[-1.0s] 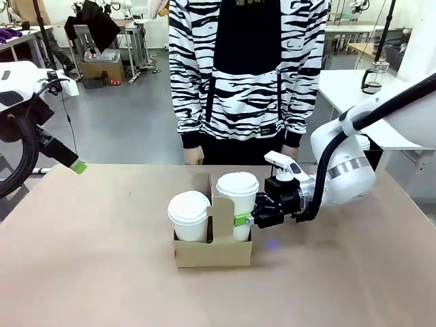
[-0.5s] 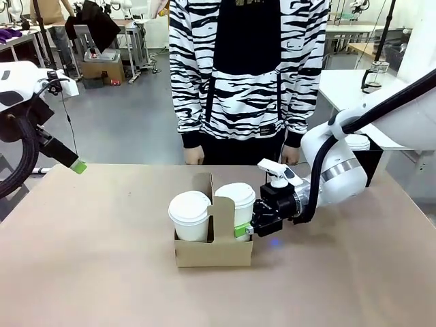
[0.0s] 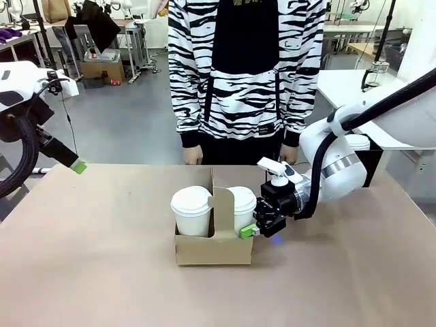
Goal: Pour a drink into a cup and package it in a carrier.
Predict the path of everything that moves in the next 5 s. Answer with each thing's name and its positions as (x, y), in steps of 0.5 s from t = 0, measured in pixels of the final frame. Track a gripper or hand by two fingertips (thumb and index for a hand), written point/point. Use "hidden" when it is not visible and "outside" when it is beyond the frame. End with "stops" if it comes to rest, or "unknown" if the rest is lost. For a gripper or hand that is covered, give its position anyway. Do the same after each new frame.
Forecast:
white lidded paper cup: (236, 219) (236, 222) (236, 222) (236, 222) (236, 222) (236, 222) (236, 222) (236, 222) (243, 159) hidden hidden
white lidded paper cup: (193, 219) (191, 223) (191, 223) (191, 223) (191, 223) (191, 223) (191, 223) (191, 223) (207, 158) (269, 91) (329, 84)
brown cardboard cup carrier: (213, 225) (213, 229) (213, 229) (213, 229) (213, 229) (213, 229) (213, 229) (213, 229) (221, 167) (273, 95) (325, 89)
hand on the left: (200, 164)/(195, 170) (200, 164)/(195, 170) (201, 164)/(196, 170) (202, 164)/(197, 170) (204, 163)/(200, 170) (210, 163)/(206, 168) (223, 127)/(219, 136) (217, 193)/(208, 196) (237, 125)/(230, 129) (286, 58)/(281, 63) (334, 58)/(332, 62)
hand on the right: (281, 161)/(286, 166) (281, 160)/(285, 165) (281, 160)/(285, 165) (283, 162)/(288, 166) (286, 163)/(290, 168) (292, 163)/(296, 168) (299, 159)/(301, 165) (258, 136)/(260, 140) outside outside outside
robot's right gripper: (222, 216)/(240, 234) (232, 209)/(249, 228) (261, 186)/(275, 205) (335, 146)/(326, 158) (355, 151)/(337, 159) (357, 142)/(339, 152) stops

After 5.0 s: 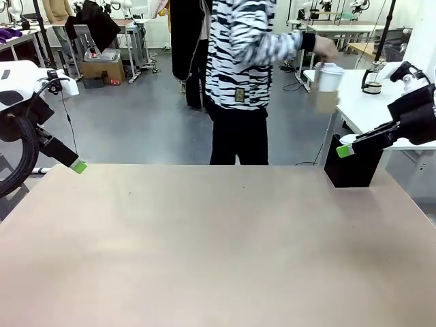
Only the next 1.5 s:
white lidded paper cup: hidden (358, 83) (365, 82) (371, 81)
white lidded paper cup: (329, 84) (381, 83) (386, 82) (391, 81)
brown cardboard cup carrier: (325, 89) (369, 87) (375, 86) (380, 85)
hand on the left: (334, 58)/(332, 62) (380, 60)/(383, 63) (389, 60)/(392, 62) (397, 59)/(401, 62)

